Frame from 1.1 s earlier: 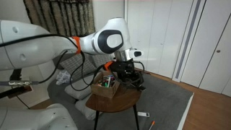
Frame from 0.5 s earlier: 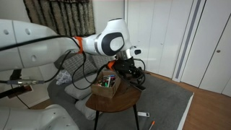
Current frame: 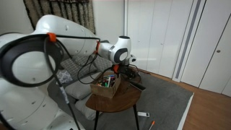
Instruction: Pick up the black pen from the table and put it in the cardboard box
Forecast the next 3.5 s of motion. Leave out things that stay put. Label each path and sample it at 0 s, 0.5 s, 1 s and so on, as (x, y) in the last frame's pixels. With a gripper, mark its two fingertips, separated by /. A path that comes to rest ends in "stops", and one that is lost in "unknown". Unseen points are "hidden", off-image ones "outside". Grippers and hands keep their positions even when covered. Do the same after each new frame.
black pen: (127, 89) (127, 89) (127, 89) (127, 89) (127, 89) (126, 89) (120, 83) (112, 73)
gripper: (129, 80)/(119, 78) (129, 86)/(120, 83) (130, 87)/(122, 83) (129, 90)/(122, 86) (128, 92)/(124, 90) (126, 92)/(124, 92) (126, 84)/(125, 84) (114, 72)/(113, 72)

